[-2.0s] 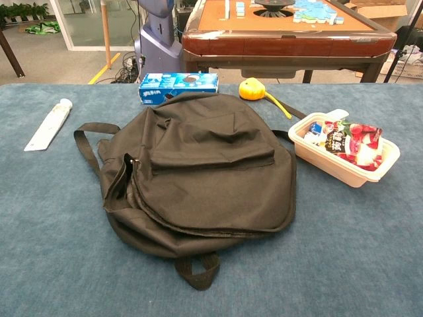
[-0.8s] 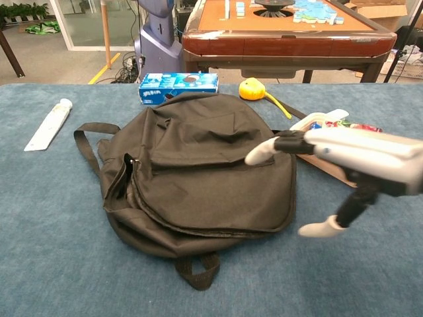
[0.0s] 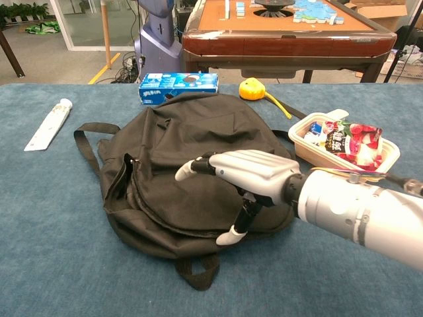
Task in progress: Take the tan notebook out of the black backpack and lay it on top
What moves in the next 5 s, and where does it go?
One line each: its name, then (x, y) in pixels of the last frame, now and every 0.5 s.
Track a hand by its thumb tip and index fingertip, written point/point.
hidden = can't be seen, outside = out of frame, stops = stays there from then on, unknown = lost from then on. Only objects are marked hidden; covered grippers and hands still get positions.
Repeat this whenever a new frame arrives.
black backpack: (197, 176) (197, 172) (199, 170) (200, 170) (201, 172) (199, 172) (200, 170) (200, 162) stops
left robot hand: outside outside outside outside outside outside outside (65, 112)/(102, 82) (122, 163)/(155, 135) (135, 196)/(171, 171) (143, 197)/(187, 164)
right robot hand: (217, 242)/(177, 178) (212, 223)/(182, 174) (227, 215)/(196, 172) (234, 206)/(208, 173) (222, 189)/(212, 176) (200, 156)/(195, 144) (197, 99)/(199, 87) (212, 72)/(219, 62) (211, 73)/(217, 63) (210, 66)/(217, 57) (210, 68)/(217, 59)

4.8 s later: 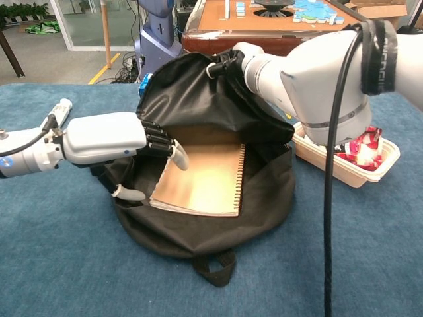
black backpack: (200, 161) (200, 162) (200, 163) (201, 163) (201, 163) (202, 163) (202, 163) (202, 165) (202, 173) stops
tan spiral notebook: (201, 175) (201, 175) (202, 175) (205, 174) (208, 172) (211, 170) (208, 162) (180, 122) (63, 78) (53, 68) (108, 83)
left robot hand: (143, 196)/(184, 168) (142, 199)/(192, 158) (148, 204)/(199, 160) (157, 206)/(205, 163) (166, 200)/(199, 170) (177, 186)/(188, 178) (186, 161)/(192, 145) (142, 94)/(149, 67) (44, 15)/(38, 0) (33, 9)/(29, 0) (112, 48)/(112, 22)
right robot hand: (209, 67)/(216, 57) (211, 70)/(217, 60) (211, 71)/(218, 62) (213, 72)/(219, 62) (215, 72)/(221, 62) (215, 71)/(221, 61) (219, 72)/(224, 63) (221, 78)/(224, 69) (221, 102)/(217, 87) (236, 172)/(204, 104) (309, 96)/(280, 18)

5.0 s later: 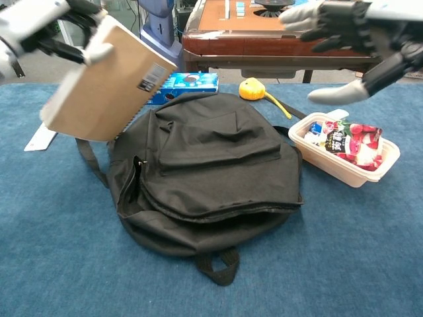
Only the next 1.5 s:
tan spiral notebook: (108, 83) (137, 147) (143, 149) (143, 149)
left robot hand: (112, 48)/(112, 22) (162, 108)/(176, 96) (69, 106)/(86, 81) outside
right robot hand: (309, 96)/(280, 18) (364, 67)/(345, 2) (411, 36)/(411, 20) outside

